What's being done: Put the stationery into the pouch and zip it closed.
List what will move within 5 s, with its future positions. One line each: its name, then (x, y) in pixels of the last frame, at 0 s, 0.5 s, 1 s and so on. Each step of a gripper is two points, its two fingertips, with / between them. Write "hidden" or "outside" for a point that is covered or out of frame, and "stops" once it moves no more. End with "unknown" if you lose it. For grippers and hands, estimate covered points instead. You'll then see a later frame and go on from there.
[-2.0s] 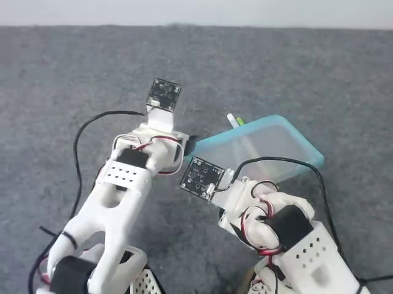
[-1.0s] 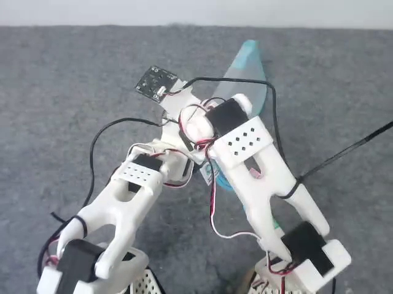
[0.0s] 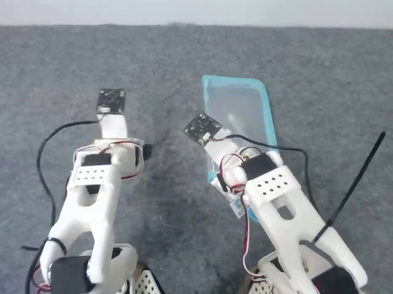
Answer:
translucent blue-edged zipper pouch: (239, 127) (241, 118) (234, 126) (233, 130) (235, 130) (238, 130) (234, 130) (231, 130) (229, 129) (226, 129) (226, 128)
left gripper: (122, 137)/(152, 145) (140, 141)/(168, 149) (162, 156)/(195, 170) (166, 154)/(198, 166) (165, 153)/(199, 164) (170, 157)/(204, 172) (174, 159)/(207, 177) (171, 158)/(204, 175) (168, 157)/(200, 173) (165, 156)/(197, 171) (162, 153)/(194, 170)
right gripper: (221, 162)/(225, 159) (220, 149)/(223, 146) (209, 156)/(213, 153) (208, 162)/(212, 159) (214, 160)/(217, 157) (215, 158)/(219, 155) (214, 158)/(218, 155) (211, 161)/(215, 158) (208, 165)/(211, 162) (204, 168)/(208, 165) (203, 170)/(207, 167)

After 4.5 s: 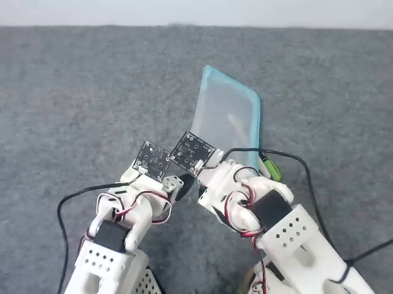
translucent blue-edged zipper pouch: (226, 129) (226, 128) (226, 127) (225, 126) (228, 138) (231, 141) (239, 164) (226, 157) (191, 133) (175, 126) (164, 124)
left gripper: (165, 156)/(197, 171) (162, 153)/(194, 170) (158, 151)/(190, 170) (155, 149)/(187, 170) (138, 142)/(174, 150) (146, 148)/(181, 156) (156, 152)/(182, 162) (162, 155)/(173, 161) (138, 144)/(145, 148) (127, 141)/(134, 146) (121, 142)/(127, 146)
right gripper: (204, 168)/(208, 165) (203, 170)/(207, 167) (202, 171)/(206, 168) (201, 173)/(204, 170) (203, 181)/(207, 178) (208, 165)/(212, 162) (195, 187)/(199, 183) (190, 197)/(199, 184) (210, 175)/(224, 160) (226, 169)/(241, 155) (239, 168)/(255, 156)

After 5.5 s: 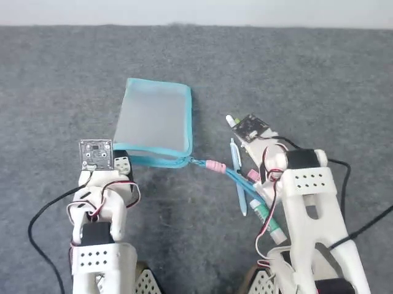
translucent blue-edged zipper pouch: (154, 123) (154, 123) (154, 123) (156, 122) (160, 121) (160, 121) (161, 120) (178, 120) (171, 116) (172, 117) (173, 119)
green and black pen: (259, 149) (259, 149) (259, 149) (261, 148) (250, 154) (223, 165) (208, 169) (200, 142) (198, 129) (191, 130) (176, 124)
left gripper: (115, 143)/(120, 146) (115, 143)/(120, 146) (115, 143)/(120, 146) (117, 141)/(123, 146) (120, 139)/(126, 145) (121, 139)/(127, 145) (123, 139)/(128, 145) (146, 143)/(153, 149) (146, 143)/(153, 148) (145, 142)/(152, 148) (142, 142)/(150, 148)
right gripper: (253, 167)/(269, 157) (257, 159)/(272, 150) (260, 157)/(271, 152) (263, 155)/(269, 152) (250, 159)/(255, 155) (222, 168)/(228, 165) (204, 170)/(209, 166) (201, 146)/(206, 142) (199, 134)/(205, 130) (187, 127)/(197, 119) (206, 137)/(220, 127)

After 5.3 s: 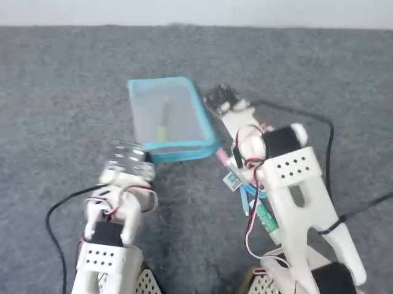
translucent blue-edged zipper pouch: (172, 119) (163, 122) (155, 121) (153, 121) (153, 121) (157, 119) (160, 118) (161, 118) (170, 118) (196, 125) (198, 125)
green and black pen: (165, 115) (172, 113) (167, 112) (166, 111) (166, 111) (168, 111) (170, 110) (172, 110) (176, 109) hidden hidden
white and cream pen: hidden hidden (247, 147) (247, 147) (247, 147) (249, 144) (237, 153) (204, 176) (195, 157) (193, 145) hidden
pink and white eraser: (262, 186) (262, 186) hidden (263, 187) (266, 190) (266, 192) (265, 193) hidden hidden (265, 193) (265, 193)
left gripper: (141, 142)/(147, 148) (122, 140)/(127, 145) (115, 138)/(121, 144) (114, 138)/(120, 143) (114, 138)/(120, 143) (118, 135)/(125, 141) (121, 133)/(128, 140) (123, 135)/(130, 141) (135, 138)/(142, 144) (162, 143)/(169, 151) (162, 143)/(169, 151)
right gripper: (232, 149)/(247, 139) (247, 168)/(262, 158) (246, 168)/(262, 158) (248, 158)/(261, 150) (251, 160)/(258, 156) (254, 158)/(261, 154) (245, 167)/(251, 163) (214, 187)/(219, 182) (204, 168)/(209, 163) (196, 152)/(203, 145) (195, 128)/(210, 118)

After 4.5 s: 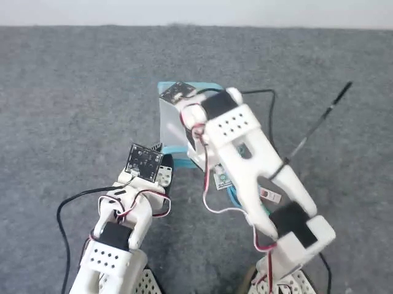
translucent blue-edged zipper pouch: (196, 125) (198, 125) (176, 125) (171, 124) stops
white and cream pen: (193, 145) hidden (176, 115) stops
pink and white eraser: (265, 193) (265, 193) hidden hidden (265, 193) (268, 189) (270, 186) hidden hidden hidden hidden
green and white glue stick: (268, 222) hidden (268, 222) (268, 222) (270, 220) (270, 220) (270, 220) (270, 220) (270, 220) (270, 220) (287, 186)
left gripper: (162, 143)/(169, 151) (162, 143)/(169, 151) (132, 140)/(140, 147) (126, 139)/(133, 146) stops
right gripper: (196, 152)/(203, 145) (195, 128)/(210, 118) (234, 156)/(249, 146) (244, 183)/(259, 173) (254, 190)/(269, 180) (261, 187)/(275, 178) (262, 186)/(274, 177) (255, 188)/(267, 180) (249, 192)/(261, 183) (251, 204)/(263, 197) (273, 168)/(285, 162)

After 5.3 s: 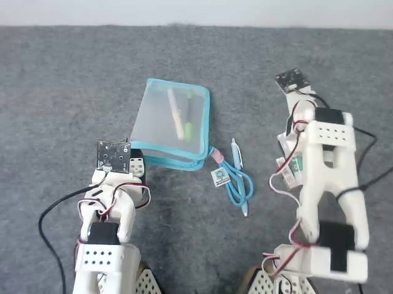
light blue pen: (239, 177) (239, 177) (239, 177) (239, 177) (239, 177) (245, 175) (274, 166) (283, 168) (279, 173) stops
right gripper: (286, 146)/(297, 141) (284, 153)/(297, 147) (268, 157)/(282, 151) (254, 171)/(265, 166) (241, 185)/(249, 181) (241, 189)/(248, 185) (272, 178)/(278, 175) (280, 172)/(290, 169) (276, 174)/(288, 169) (274, 179)/(288, 174) (279, 186)/(287, 183)

